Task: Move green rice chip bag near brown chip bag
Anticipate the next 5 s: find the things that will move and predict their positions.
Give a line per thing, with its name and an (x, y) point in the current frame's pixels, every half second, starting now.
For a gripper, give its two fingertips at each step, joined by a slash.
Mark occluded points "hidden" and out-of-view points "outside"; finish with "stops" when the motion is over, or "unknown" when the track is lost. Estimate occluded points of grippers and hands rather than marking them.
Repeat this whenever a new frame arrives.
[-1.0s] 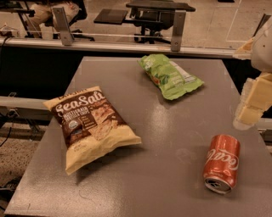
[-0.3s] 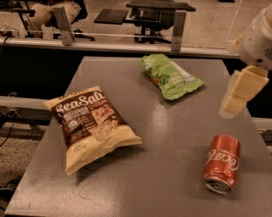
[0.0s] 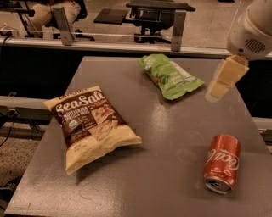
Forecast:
green rice chip bag: (170, 77) (170, 77) (170, 77) (170, 77) (170, 77) (170, 77) (169, 77) (163, 77) (154, 76) (141, 80) (134, 82)
robot gripper with yellow fingers: (210, 99)/(230, 47) (197, 85)/(220, 48) (183, 78)/(210, 50) (172, 81)/(197, 59) (164, 82)/(188, 66) (157, 83)/(183, 66) (155, 84)/(176, 68) (151, 84)/(167, 70) (144, 84)/(156, 70) (135, 89)/(145, 72) (130, 91)/(140, 74)

